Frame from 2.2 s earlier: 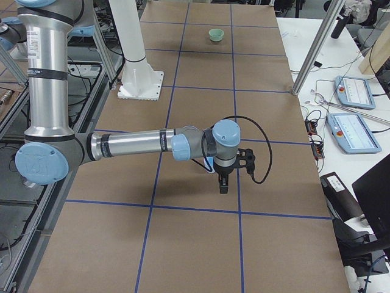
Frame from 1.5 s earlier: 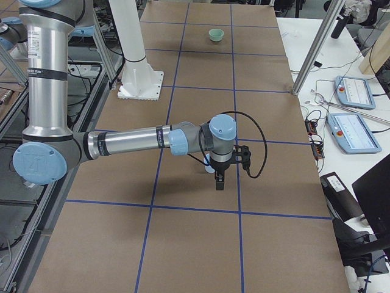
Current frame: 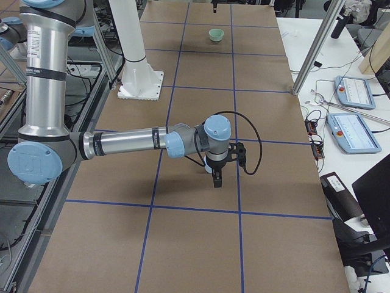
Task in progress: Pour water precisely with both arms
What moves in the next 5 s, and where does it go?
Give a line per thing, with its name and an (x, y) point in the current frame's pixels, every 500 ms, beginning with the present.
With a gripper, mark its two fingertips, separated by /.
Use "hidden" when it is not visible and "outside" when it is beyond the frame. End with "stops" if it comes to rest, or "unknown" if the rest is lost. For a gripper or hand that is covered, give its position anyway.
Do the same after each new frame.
light green bowl: (216, 35) (216, 35) (216, 35) (216, 35) (218, 36) (219, 37) (220, 44) (222, 57) (220, 69) (216, 81) (214, 83)
robot's left gripper: (214, 9)/(213, 13) (214, 18)/(214, 23) (215, 23)/(215, 28) (215, 28)/(215, 33) (215, 30)/(215, 34) (216, 34)/(216, 34) (222, 37)/(222, 37) (221, 52)/(221, 52) (214, 70)/(214, 70) (213, 77)/(213, 78) (211, 79)/(211, 79)

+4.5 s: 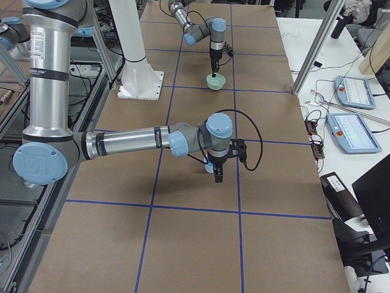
robot's left gripper: (213, 77)/(213, 78) (211, 79)/(211, 79) (210, 80)/(210, 80) (210, 76)/(212, 80) (213, 66)/(216, 71) (217, 61)/(220, 66) (217, 61)/(221, 66) stops
robot's right gripper: (216, 161)/(218, 180) (216, 161)/(218, 179) (215, 161)/(218, 180) (216, 161)/(218, 179) (214, 155)/(219, 173) (206, 145)/(214, 162) (206, 148)/(216, 163) (205, 153)/(215, 167) (204, 156)/(214, 170) stops

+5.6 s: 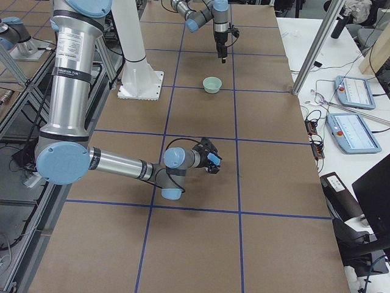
light blue cup: (211, 163) (211, 163) (211, 163) (211, 163) (211, 163) (212, 163) (212, 162) (217, 142) (222, 122) (227, 102) (222, 96)
robot's left gripper: (219, 59)/(223, 64) (219, 59)/(223, 64) (219, 58)/(222, 63) (219, 58)/(222, 63) (219, 58)/(222, 63) (219, 58)/(222, 63) (219, 58)/(222, 63) (218, 56)/(222, 61) (222, 53)/(225, 58) (225, 49)/(228, 55) (226, 49)/(228, 55)
robot's right gripper: (209, 154)/(219, 167) (210, 156)/(220, 169) (210, 155)/(220, 168) (209, 155)/(219, 168) (208, 156)/(218, 169) (209, 155)/(219, 168) (210, 156)/(219, 166) (216, 147)/(224, 156) (228, 124)/(236, 132) (225, 97)/(232, 103) (215, 80)/(221, 83)

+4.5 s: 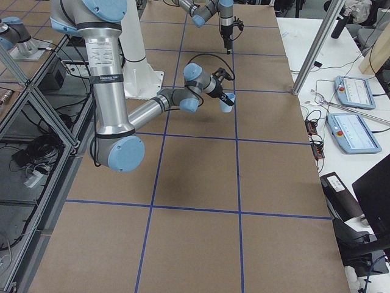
light blue cup: (227, 103) (222, 96) (216, 90) (211, 83) (211, 83) (211, 83) (210, 82) (210, 81) (211, 79) stops
robot's left gripper: (225, 49)/(228, 55) (226, 49)/(228, 55) (228, 41)/(229, 47) (230, 32)/(231, 37) (230, 30)/(231, 36) stops
robot's right gripper: (225, 97)/(232, 104) (215, 80)/(222, 83) (210, 79)/(216, 81) (211, 82)/(217, 82) (211, 85)/(218, 82) (209, 86)/(216, 81) (208, 86)/(215, 81) (210, 85)/(216, 80) (210, 84)/(217, 77) (211, 81)/(217, 75) (209, 78)/(215, 76)

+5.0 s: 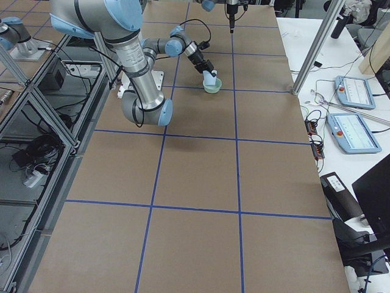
light blue cup: (210, 78) (214, 88) (219, 100) (219, 119) (218, 137) (218, 150) (218, 153) (217, 156) hidden hidden hidden
robot's left gripper: (230, 28)/(230, 34) (230, 27)/(230, 32) (230, 27)/(230, 32) (230, 27)/(230, 32) (230, 27)/(230, 32) (230, 26)/(231, 31) (230, 25)/(230, 31) (230, 25)/(230, 30) (230, 26)/(230, 31) (230, 27)/(230, 32) (223, 43)/(225, 48)
robot's right gripper: (209, 79)/(215, 77) (215, 84)/(218, 89) (221, 96)/(221, 105) (221, 117)/(218, 127) (221, 137)/(218, 147) (222, 149)/(219, 160) (222, 155)/(220, 166) (223, 147)/(221, 163) (223, 147)/(221, 163) (229, 152)/(228, 169) (231, 164)/(235, 182)

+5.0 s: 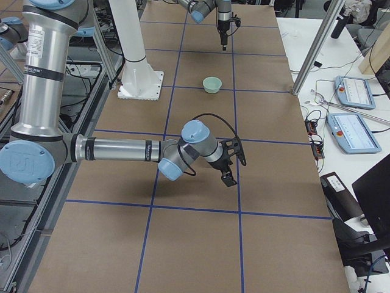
light green bowl: (212, 85) (212, 85) (213, 83) (215, 79) (217, 72) (216, 56) (215, 39) (214, 35) stops
robot's left gripper: (222, 45)/(224, 50) (214, 67)/(216, 73) (211, 74)/(212, 80) (211, 79)/(211, 79) (217, 66)/(217, 66) (217, 43)/(217, 43) (214, 32)/(214, 32) (214, 31)/(214, 31) (214, 31)/(213, 31) (219, 22)/(218, 26) (224, 8)/(223, 13)

